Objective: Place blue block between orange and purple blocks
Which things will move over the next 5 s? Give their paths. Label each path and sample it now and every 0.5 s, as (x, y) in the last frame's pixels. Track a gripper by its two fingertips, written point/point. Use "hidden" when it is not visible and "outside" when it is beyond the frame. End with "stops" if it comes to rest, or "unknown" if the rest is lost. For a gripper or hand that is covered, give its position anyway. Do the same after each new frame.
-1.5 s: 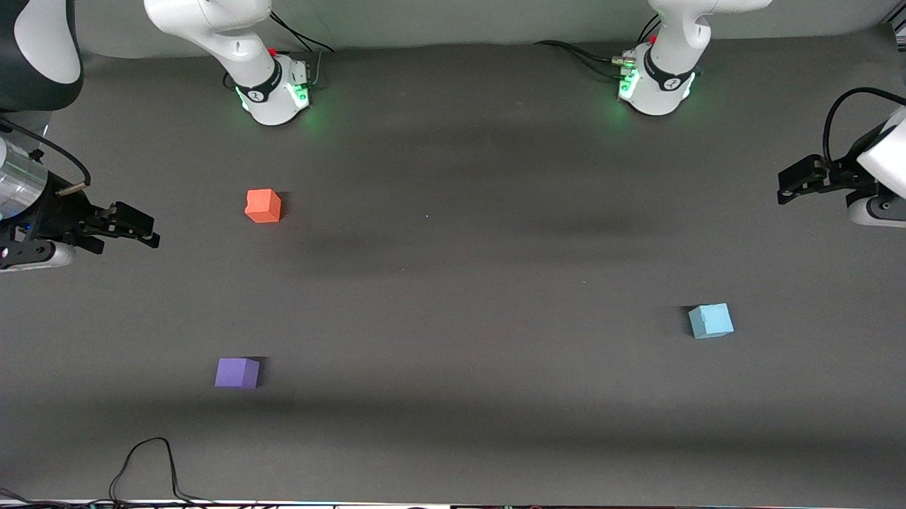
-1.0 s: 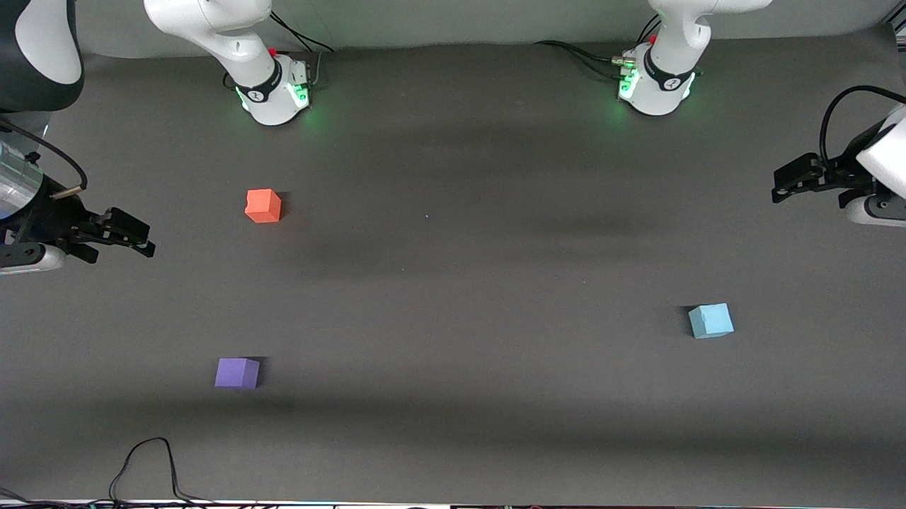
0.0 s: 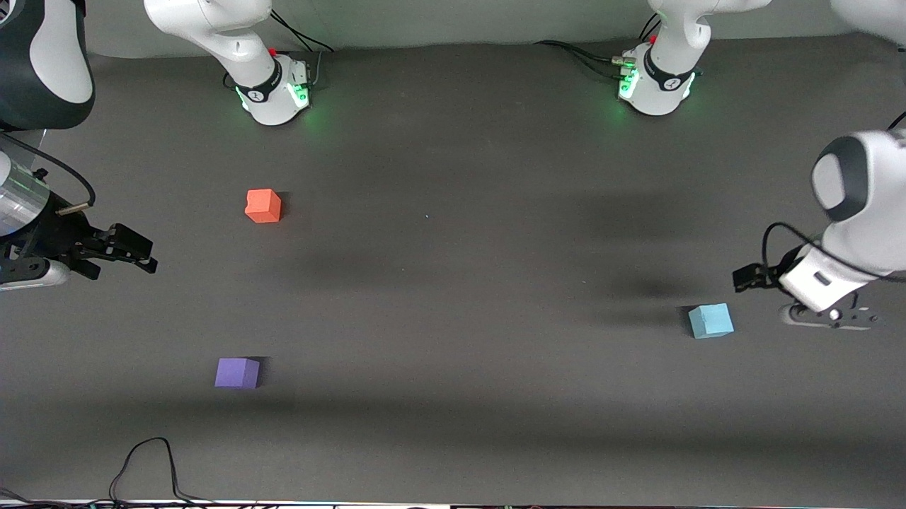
light blue block: (711, 321) (711, 321) (711, 321) (715, 323) (728, 315) (652, 266) hidden hidden hidden (430, 240) (430, 240)
robot's left gripper: (739, 288)/(788, 291) (720, 319)/(764, 320) (693, 327)/(733, 326) (699, 328)/(723, 327) (721, 322)/(748, 321) (637, 272)/(667, 272) (468, 238)/(494, 236) (412, 225)/(434, 224) (419, 245)/(440, 244) (410, 247)/(446, 245) (458, 269)/(502, 261)
robot's right gripper: (100, 274)/(153, 269) (94, 276)/(146, 271) (89, 278)/(141, 275) (82, 278)/(134, 275) (81, 278)/(132, 275) (83, 270)/(133, 267) (74, 267)/(124, 265) (76, 266)/(125, 265) (82, 270)/(131, 269) (83, 271)/(132, 270) (78, 263)/(128, 260)

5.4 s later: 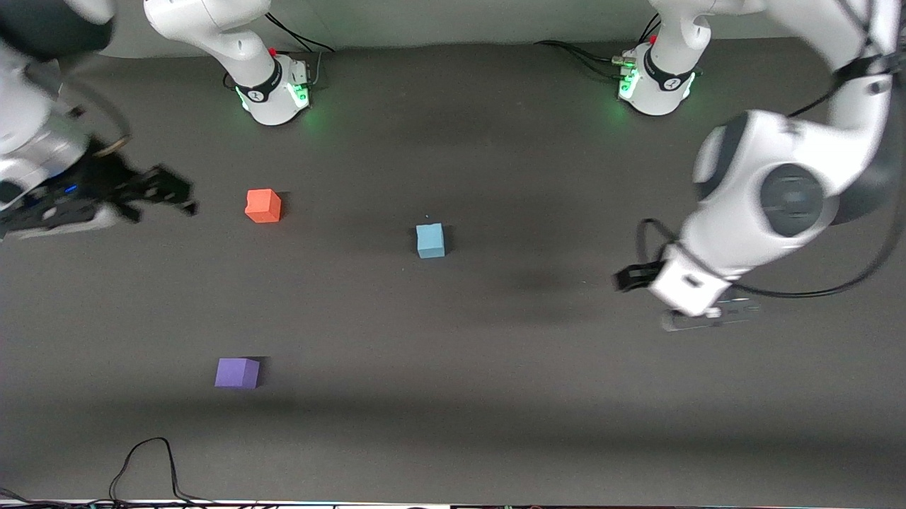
light blue block: (430, 240) (430, 240) (430, 240) (430, 240) (430, 240) (432, 240) (437, 240) (442, 238) (440, 239) (439, 249) (392, 259)
robot's left gripper: (626, 286)/(676, 279) (781, 248)/(838, 248) (803, 206)/(866, 207) (784, 198)/(848, 202) stops
robot's right gripper: (143, 217)/(195, 211) (322, 143)/(374, 135) (358, 175)/(406, 170) (400, 212)/(439, 209) (401, 243)/(437, 242) (403, 242)/(439, 241) (412, 234)/(448, 233) (419, 232)/(454, 231) (421, 235)/(452, 235) (429, 247)/(450, 247) (394, 249)/(419, 252)

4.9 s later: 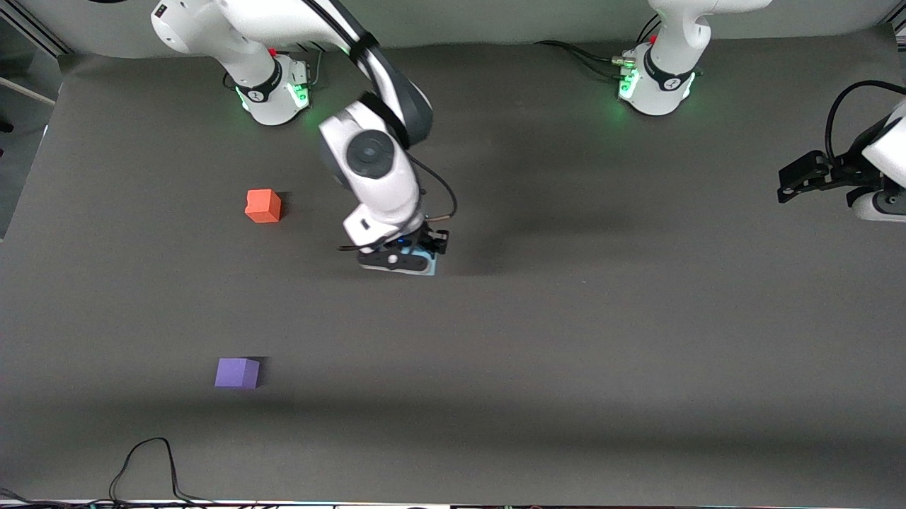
light blue block: (418, 259) (316, 258) (208, 257) (118, 267) (177, 303) (225, 315) (235, 304) (245, 294) stops
robot's right gripper: (408, 252)/(431, 255) (336, 238)/(363, 243) (195, 249)/(224, 252) (98, 249)/(124, 253) (175, 299)/(197, 303) (221, 309)/(240, 312) (238, 292)/(257, 294) (233, 286)/(262, 290) (231, 287)/(264, 290) (198, 301)/(233, 301) (165, 315)/(207, 311)

